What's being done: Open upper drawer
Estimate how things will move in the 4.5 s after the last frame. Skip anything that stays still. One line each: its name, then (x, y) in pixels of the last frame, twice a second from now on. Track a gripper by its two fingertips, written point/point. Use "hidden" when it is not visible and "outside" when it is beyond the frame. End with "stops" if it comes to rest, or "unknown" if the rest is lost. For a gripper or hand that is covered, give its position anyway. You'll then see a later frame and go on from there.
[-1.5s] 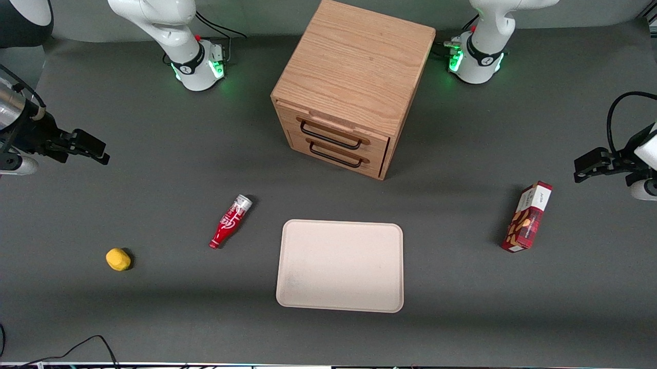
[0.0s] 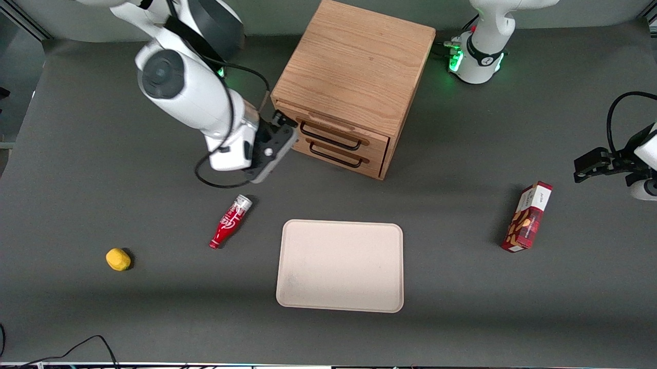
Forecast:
upper wooden drawer with black handle: (348, 93) (348, 93) (348, 93) (346, 97) (340, 112) (328, 142) (321, 160) (318, 166) stops
gripper: (271, 169)/(295, 141) (303, 170)/(319, 140) (311, 167)/(326, 137) (314, 172)/(328, 143) (305, 190)/(318, 160) (282, 224)/(299, 194) (269, 242)/(287, 212) (265, 248)/(283, 217) (260, 251)/(282, 220) (198, 236)/(224, 207)

